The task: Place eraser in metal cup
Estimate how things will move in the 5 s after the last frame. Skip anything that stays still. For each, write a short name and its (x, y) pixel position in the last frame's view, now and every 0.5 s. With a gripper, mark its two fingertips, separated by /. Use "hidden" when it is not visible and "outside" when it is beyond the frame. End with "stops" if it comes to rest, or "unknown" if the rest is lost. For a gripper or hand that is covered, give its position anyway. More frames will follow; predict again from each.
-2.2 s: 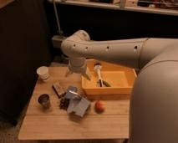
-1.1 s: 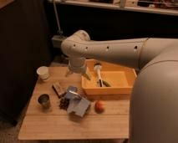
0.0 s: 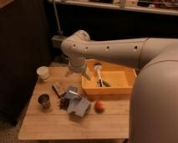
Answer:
robot's right gripper: (68, 76)/(89, 78) (68, 74)/(88, 76) (62, 71)/(83, 70) (59, 71)/(79, 67) (51, 71)/(69, 65) (50, 72)/(67, 65) (47, 77)/(64, 70) (44, 82)/(60, 75) (44, 86)/(61, 80) (45, 89)/(61, 82) (46, 91)/(62, 84)

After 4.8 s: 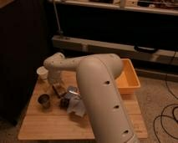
wooden board eraser: (59, 90) (59, 90) (57, 91) (58, 89) (55, 80) (50, 82) (47, 86) (43, 89) (41, 94) (41, 98) (42, 100)
robot's right gripper: (45, 90)/(61, 83) (47, 93)/(62, 86) (52, 92)/(60, 89) (56, 86)/(57, 86) (56, 78)/(57, 78) (51, 78)/(52, 78) (48, 83)/(49, 82) (43, 87)/(44, 87) (42, 92)/(43, 91) (41, 96)/(43, 96) (42, 98)/(43, 97)

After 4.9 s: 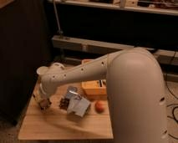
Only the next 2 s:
wooden board eraser: (42, 100) (43, 99) (43, 98) (44, 97) (45, 97)
robot's right gripper: (42, 97)/(43, 97) (43, 96)/(44, 96) (42, 96)/(46, 94) (35, 97)/(51, 91) (33, 98)/(52, 90)

